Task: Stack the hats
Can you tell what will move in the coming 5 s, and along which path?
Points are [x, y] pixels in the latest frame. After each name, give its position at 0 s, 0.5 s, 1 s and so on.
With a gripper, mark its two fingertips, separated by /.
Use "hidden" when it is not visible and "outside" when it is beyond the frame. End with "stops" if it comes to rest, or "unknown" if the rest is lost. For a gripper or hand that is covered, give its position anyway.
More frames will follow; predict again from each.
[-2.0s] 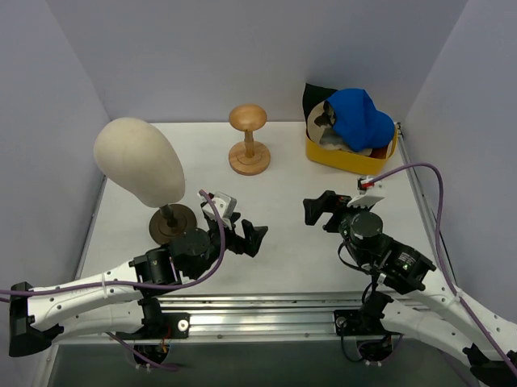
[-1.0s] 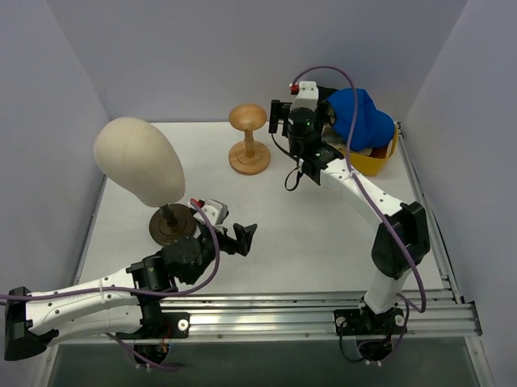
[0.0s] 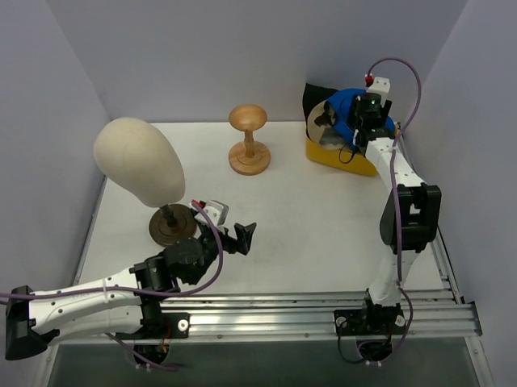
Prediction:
blue baseball cap: [359, 119] [358, 120] [356, 119] [335, 110] [313, 103] [285, 117] [274, 119] [269, 118] [260, 117] [250, 121] [249, 130]
robot's left gripper: [228, 210]/[255, 222] [231, 210]/[258, 222] [235, 213]/[262, 225] [230, 210]/[257, 221] [207, 208]/[235, 214] stops
robot's right gripper: [357, 117]/[375, 120] [361, 113]/[373, 115] [362, 116]/[364, 116] [329, 94]/[332, 94] [312, 76]/[316, 76] [275, 86]/[278, 85] [256, 93]/[258, 92] [249, 90]/[252, 89] [242, 90]/[245, 89] [237, 89]/[240, 88] [237, 94]/[240, 93]

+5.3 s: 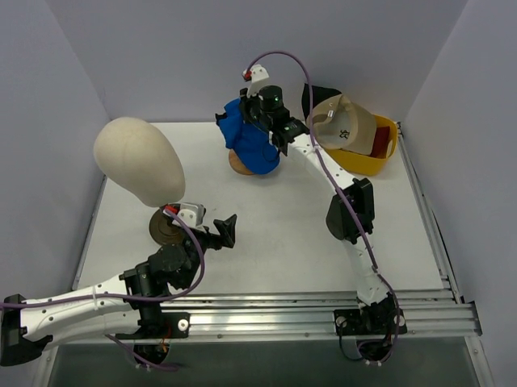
tan baseball cap: [342, 125] [342, 125] [342, 125] [342, 125] [342, 125] [335, 131] [308, 157] [283, 182] [290, 193] [295, 203] [283, 188]
robot's left gripper: [206, 208]/[235, 214] [206, 208]/[235, 214] [206, 208]/[234, 213] [207, 208]/[236, 214] [214, 210]/[243, 217] [225, 203]/[254, 212] [236, 184]/[266, 198] [237, 177]/[263, 199] [270, 187]/[285, 208] [280, 194]/[280, 194] [253, 181]/[273, 210]
robot's right gripper: [238, 107]/[242, 105] [244, 109]/[259, 105] [253, 141]/[268, 139] [308, 121]/[325, 124] [311, 131]/[326, 133] [320, 121]/[323, 121] [332, 103]/[335, 102] [296, 165]/[298, 163] [297, 177]/[299, 174] [293, 174]/[294, 171] [290, 176]/[291, 173]

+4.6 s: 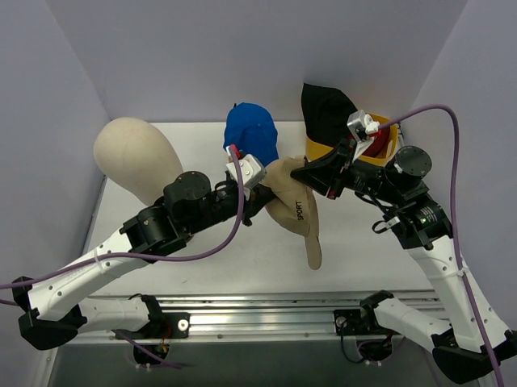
tan baseball cap: [294, 202] [280, 185] [299, 199] [293, 196] [277, 181] [274, 166] [266, 138] [251, 98] [234, 94] [247, 97] [250, 118]
robot's left gripper: [277, 192]/[277, 192] [253, 178]/[272, 209] [276, 189]/[286, 208] [278, 195]/[278, 195] [264, 172]/[264, 172] [257, 153]/[257, 153] [252, 149]/[252, 149] [208, 113]/[240, 117] [198, 147]/[229, 152] [200, 154]/[231, 158] [205, 153]/[235, 157]
robot's right gripper: [292, 172]/[293, 169] [291, 178]/[292, 175] [291, 184]/[292, 181] [286, 172]/[288, 167] [297, 185]/[313, 166] [294, 192]/[312, 173] [294, 177]/[296, 175] [276, 126]/[278, 126] [260, 105]/[261, 106] [275, 107]/[275, 108] [273, 126]/[272, 128]

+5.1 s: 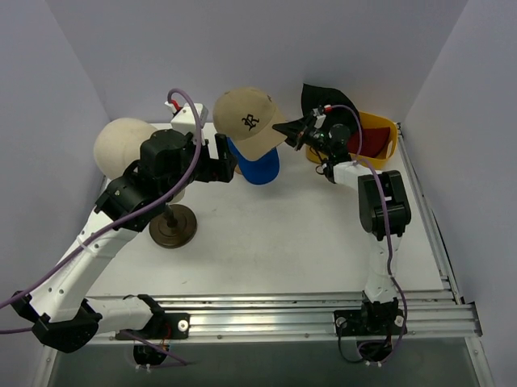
tan baseball cap: [250, 122] [255, 126] [256, 130] [254, 135] [250, 140] [251, 140] [251, 137] stops
robot's left gripper: [205, 153]/[236, 158] [207, 154]/[237, 158] [207, 153]/[237, 157] [208, 153]/[237, 157] [207, 161]/[236, 165] [204, 171]/[233, 175] [201, 177]/[230, 179] [203, 175]/[231, 178] [200, 175]/[229, 177] [202, 174]/[230, 176] [210, 172]/[239, 174]
robot's right gripper: [274, 126]/[274, 128] [285, 128]/[283, 135] [286, 132]/[288, 137] [288, 144]/[294, 151] [287, 132]/[302, 139] [250, 113]/[275, 112] [249, 138]/[271, 125] [269, 133]/[289, 118] [253, 117]/[276, 109] [246, 116]/[268, 110] [244, 115]/[265, 110]

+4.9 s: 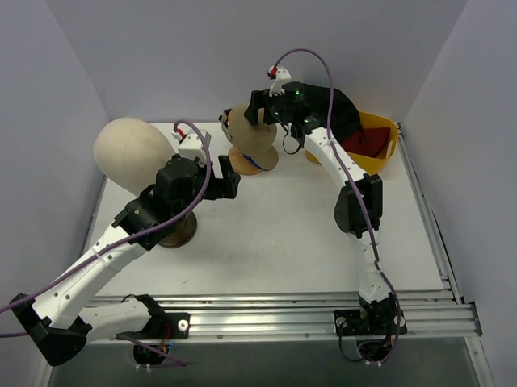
black bucket hat: [330, 115] [330, 115] [330, 115] [330, 115] [330, 115] [330, 115] [330, 115] [329, 115] [326, 115] [335, 82] [299, 140]
robot's left gripper: [210, 173]/[238, 175] [213, 167]/[242, 170] [216, 162]/[245, 165] [231, 156]/[260, 163] [236, 195]/[262, 205] [245, 208]/[270, 224] [250, 211]/[274, 227] [251, 211]/[275, 228] [250, 210]/[274, 227] [249, 205]/[274, 221] [242, 176]/[269, 189]
robot's right gripper: [244, 115]/[265, 110] [239, 114]/[261, 109] [242, 112]/[265, 109] [298, 88]/[323, 92] [333, 94]/[358, 101] [343, 114]/[364, 118] [338, 124]/[355, 125] [339, 121]/[352, 121] [346, 115]/[349, 116] [352, 73]/[355, 73] [320, 117]/[323, 116]

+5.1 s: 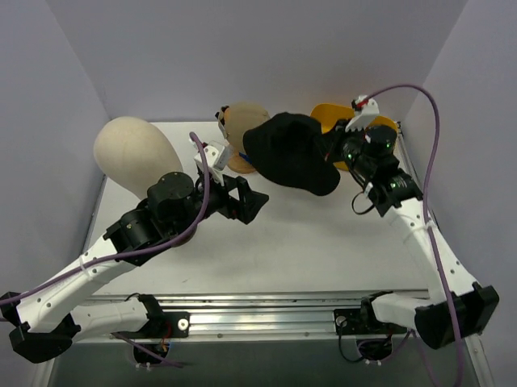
black bucket hat: [291, 153] [296, 167] [302, 180] [292, 172] [273, 146] [248, 120] [204, 119] [164, 128] [144, 140] [138, 145] [141, 146]
robot's left gripper: [241, 181]/[267, 195] [248, 225]/[270, 238] [263, 230]/[285, 241] [264, 215]/[285, 227] [220, 186]/[245, 196] [181, 159]/[212, 162] [128, 158]/[161, 156] [117, 163]/[148, 160] [116, 166]/[147, 164] [123, 162]/[155, 161] [143, 142]/[178, 143]
robot's right gripper: [314, 139]/[316, 138] [316, 205]/[318, 205] [320, 195]/[323, 196] [325, 169]/[327, 169] [292, 126]/[294, 125] [259, 93]/[262, 92] [210, 91]/[212, 90] [177, 100]/[180, 97] [155, 120]/[157, 117] [141, 125]/[145, 120] [141, 130]/[154, 114]

